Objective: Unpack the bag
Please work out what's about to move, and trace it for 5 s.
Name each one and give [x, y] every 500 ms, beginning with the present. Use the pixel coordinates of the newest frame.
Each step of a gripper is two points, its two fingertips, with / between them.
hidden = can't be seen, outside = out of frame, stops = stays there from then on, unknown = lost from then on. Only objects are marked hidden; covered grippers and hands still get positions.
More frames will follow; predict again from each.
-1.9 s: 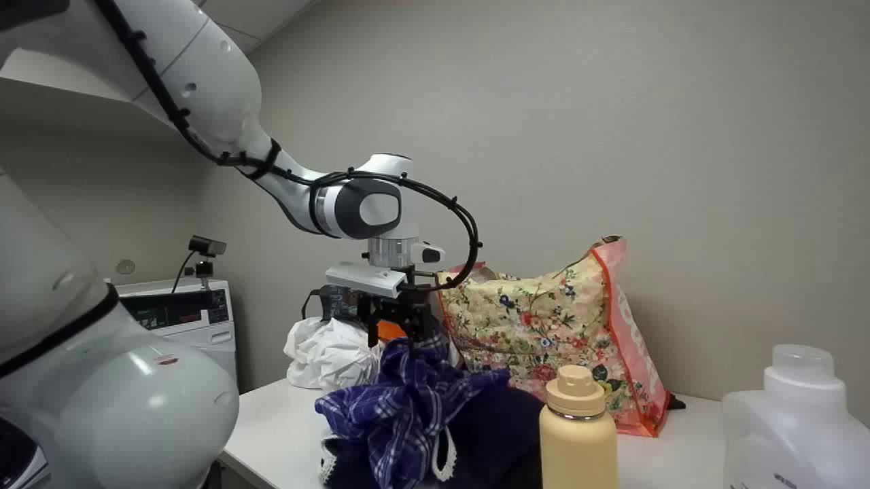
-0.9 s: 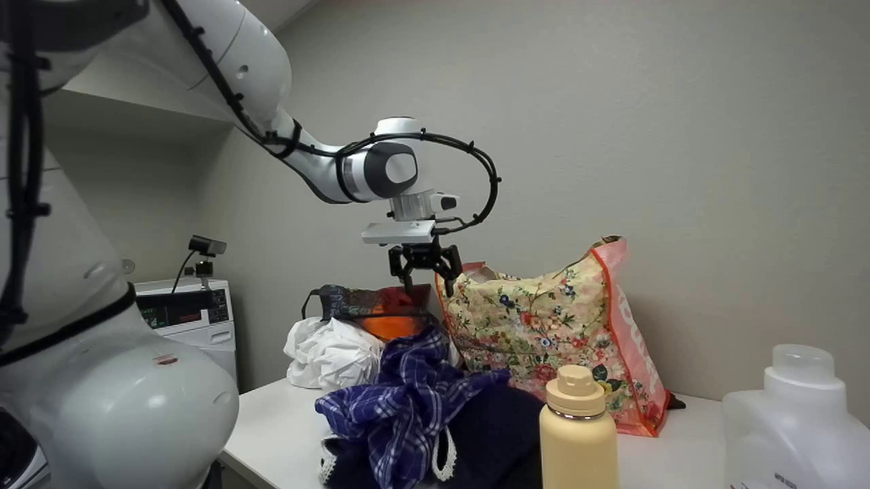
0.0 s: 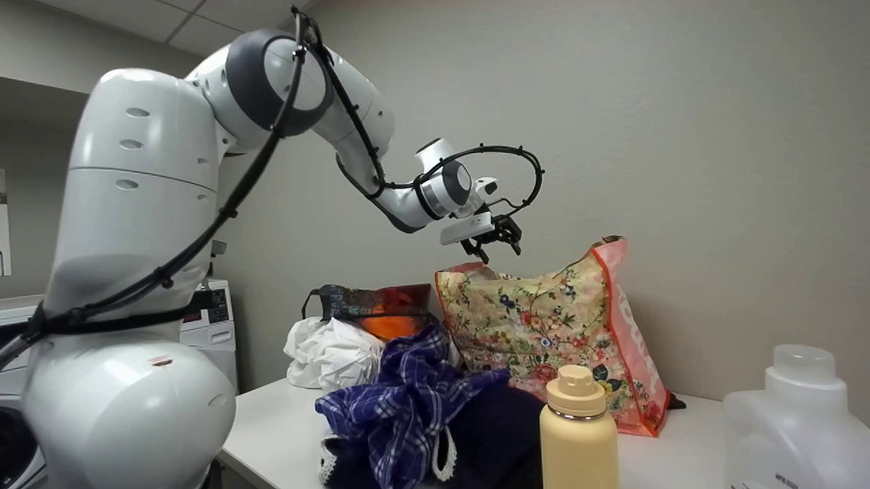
navy sweatshirt: hidden hidden hidden hidden hidden hidden [523, 302] [517, 280] [506, 258] [490, 239] [478, 272]
gripper: [517, 252]/[488, 261] [535, 274]/[507, 282] [535, 308]/[512, 313] [532, 315]/[524, 317] [529, 312]/[526, 312] [526, 275]/[523, 276] [520, 228]/[516, 229] [513, 164]/[509, 165] [506, 120]/[502, 122] [474, 92]/[470, 95] [441, 172]/[437, 173]

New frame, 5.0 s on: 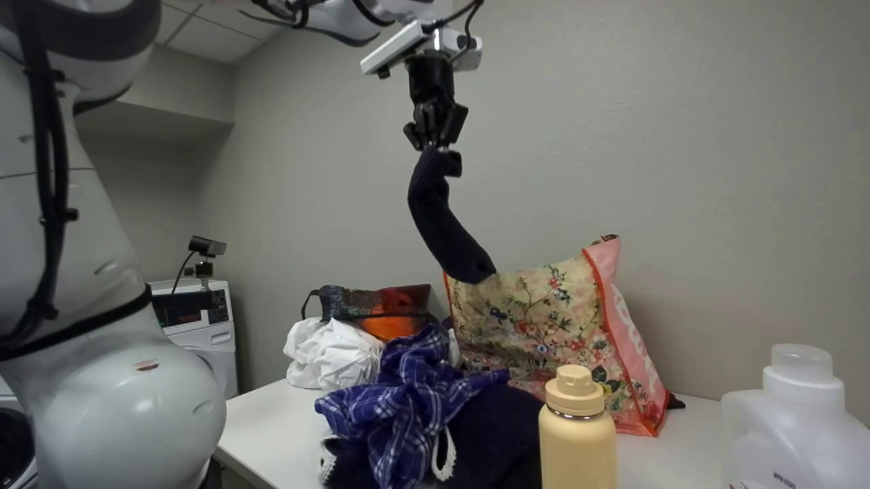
navy sweatshirt: [478, 272] [464, 317] [451, 349] [445, 356] [439, 363] [438, 364] [438, 364] [438, 364] [440, 361] [458, 347] [476, 326]
gripper: [441, 172]/[437, 173] [391, 286]/[387, 285] [374, 368]/[360, 364] [448, 313]/[415, 310] [488, 243]/[455, 248] [531, 264]/[503, 272] [550, 312]/[523, 317] [541, 323]/[530, 325] [535, 313]/[534, 313] [519, 270]/[518, 270] [511, 215]/[510, 215]

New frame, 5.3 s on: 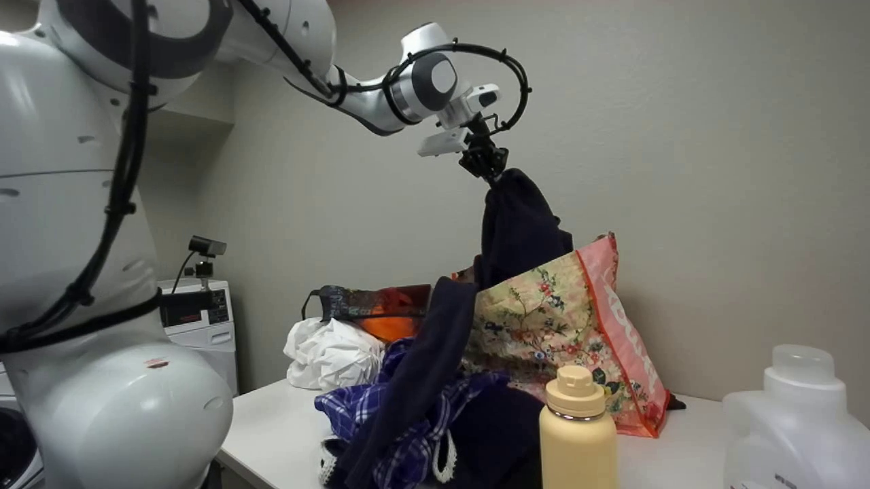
navy sweatshirt: [483, 312] [469, 302] [453, 315] [449, 347] [446, 379] [446, 383] [445, 382] [435, 385] [415, 391] [394, 398] [407, 406]
gripper: [500, 189]/[498, 189] [471, 161]/[469, 161] [434, 186]/[432, 185] [410, 260]/[407, 259] [401, 309]/[399, 308] [404, 311]/[402, 310] [400, 315]/[398, 314] [378, 301]/[376, 300] [346, 318]/[344, 317] [297, 348]/[295, 346] [320, 363]/[318, 361]

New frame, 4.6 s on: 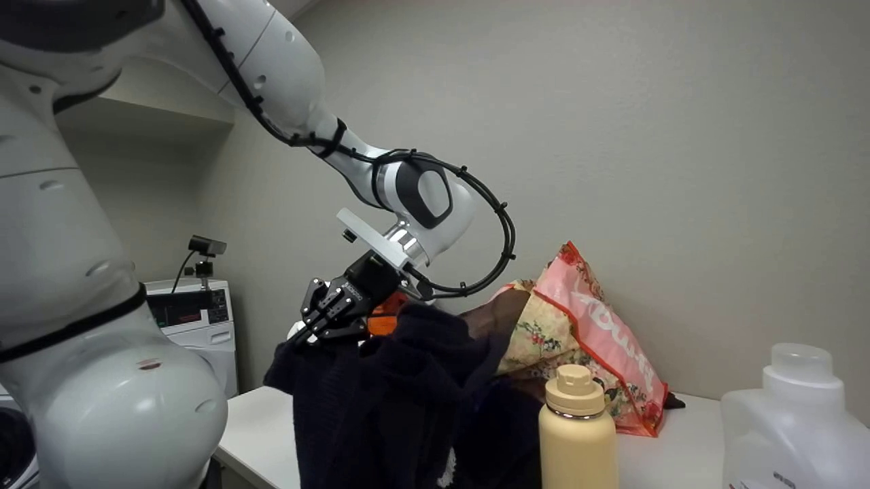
navy sweatshirt: [390, 399] [411, 407] [432, 415] [449, 421] [449, 421] [449, 421] [449, 421] [449, 421] [447, 420] [432, 409] [411, 394]
gripper: [292, 354]/[290, 352] [329, 360]/[327, 358] [387, 352]/[369, 338] [444, 315]/[414, 299] [476, 327]/[446, 317] [515, 339]/[484, 332] [512, 361]/[484, 353] [505, 368]/[494, 365] [483, 359]/[482, 358] [463, 305]/[461, 304] [436, 257]/[434, 255]

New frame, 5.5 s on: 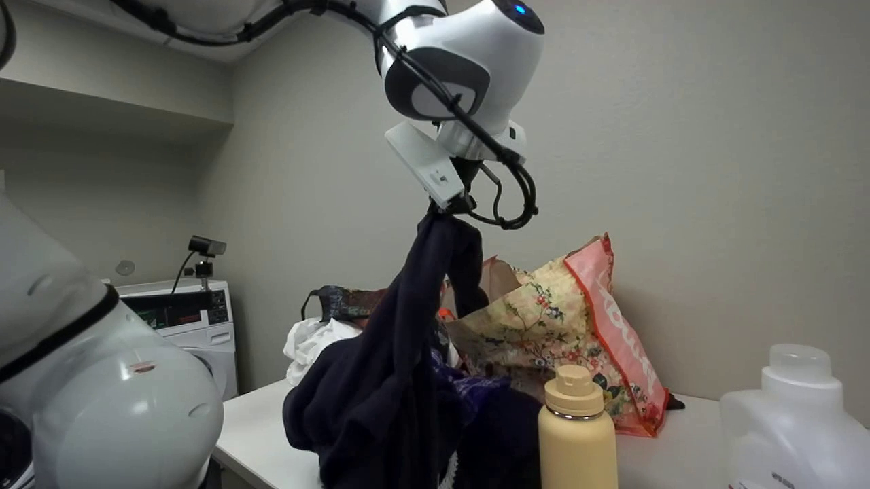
navy sweatshirt: [383, 376] [402, 355] [410, 318] [399, 307] [391, 333] [386, 364] [382, 395] [381, 409] [383, 412] [391, 417] [405, 422]
gripper: [436, 216]/[435, 214] [426, 156]/[424, 154] [407, 99]/[404, 97] [382, 78]/[380, 76] [388, 128]/[386, 126] [412, 185]/[410, 183] [420, 249]/[418, 248] [441, 288]/[432, 283] [447, 295]/[421, 279] [461, 275]/[428, 258] [465, 243]/[431, 232]

